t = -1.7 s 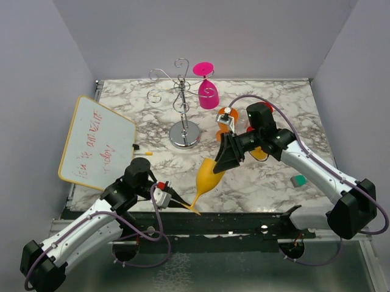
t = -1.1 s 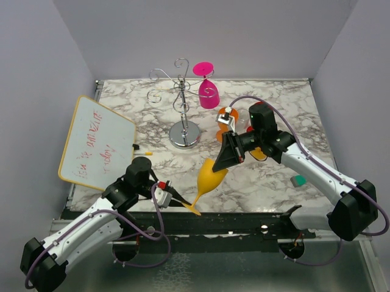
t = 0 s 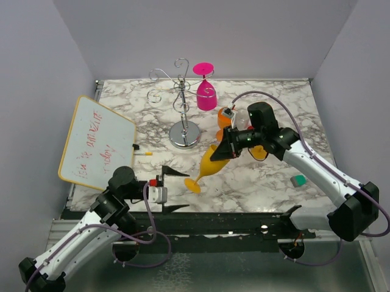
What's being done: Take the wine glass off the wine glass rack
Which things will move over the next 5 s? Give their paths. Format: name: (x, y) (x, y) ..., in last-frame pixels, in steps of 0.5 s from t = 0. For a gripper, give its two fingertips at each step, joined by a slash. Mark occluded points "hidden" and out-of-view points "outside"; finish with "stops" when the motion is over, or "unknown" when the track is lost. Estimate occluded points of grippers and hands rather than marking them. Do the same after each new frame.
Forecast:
yellow wine glass: (209, 167) (221, 158) (233, 148) (243, 141) stops
pink wine glass: (206, 88) (206, 88) (206, 88) (206, 88) (206, 88) (206, 88) (206, 87) (208, 93) (211, 99) stops
robot's left gripper: (190, 177)/(190, 204) (155, 147)/(175, 160) (156, 149)/(176, 160) (154, 148)/(174, 159) stops
robot's right gripper: (211, 158)/(211, 158) (235, 142)/(235, 142) (240, 136)/(241, 136) (236, 135)/(238, 135) (228, 124)/(238, 123) (219, 102)/(231, 99) (207, 104)/(221, 94) (192, 105)/(205, 93) (179, 114)/(192, 103) (192, 99)/(213, 86) (218, 70)/(238, 70)

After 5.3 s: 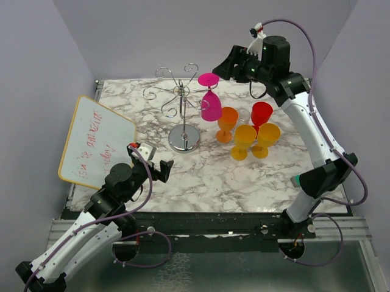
pink wine glass: (210, 99) (211, 95) (214, 87) (214, 91) (211, 89) (214, 91) (213, 92) (208, 92) (207, 86) (223, 77) (238, 77)
robot's right gripper: (214, 71)/(226, 73) (212, 78)/(216, 79) (214, 75)/(214, 75) (216, 77)/(216, 77) (219, 74)/(219, 74) (223, 74)/(223, 75) (221, 78)/(222, 78) (212, 79)/(212, 79) (211, 73)/(211, 73) (229, 65)/(229, 65) (243, 67)/(243, 67)

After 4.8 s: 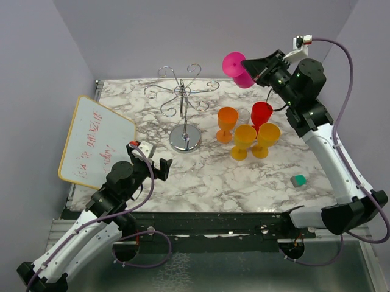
pink wine glass: (239, 70) (237, 87) (235, 110) (214, 144) (210, 150) (206, 153) (203, 152) (202, 150) (200, 154) (199, 160) (202, 172)
robot's left gripper: (151, 149)/(171, 159) (151, 149)/(172, 159) (152, 149)/(172, 159) (170, 144)/(185, 156) (192, 155)/(199, 167) (200, 161)/(202, 166) (202, 166)/(203, 167) (204, 169)/(204, 169) (201, 181)/(201, 181) (197, 186)/(197, 186) (193, 202)/(193, 202)
robot's right gripper: (243, 61)/(244, 62) (245, 79)/(246, 79) (239, 108)/(239, 108) (216, 143)/(216, 142) (209, 151)/(209, 151) (207, 152)/(207, 151) (205, 152)/(205, 151) (205, 154)/(205, 153) (207, 149)/(217, 140) (223, 132)/(236, 129) (217, 144)/(221, 138)

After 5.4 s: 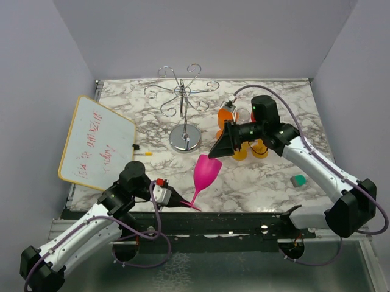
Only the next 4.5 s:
pink wine glass: (204, 178) (204, 179) (205, 178) (212, 168) (222, 155) (227, 153) (227, 155) stops
robot's left gripper: (192, 206)/(192, 206) (191, 206)/(191, 206) (191, 205)/(191, 207) (192, 185)/(189, 212) (174, 158)/(186, 180) (167, 155)/(182, 174) (164, 154)/(180, 172) (151, 149)/(171, 161) (134, 138)/(159, 144) (119, 123)/(145, 123)
robot's right gripper: (209, 155)/(210, 152) (209, 164)/(208, 163) (210, 166)/(210, 166) (212, 154)/(212, 154) (221, 148)/(221, 147) (223, 148)/(224, 148) (220, 151)/(223, 150) (219, 146)/(232, 140) (241, 118)/(265, 117) (265, 99)/(289, 103)

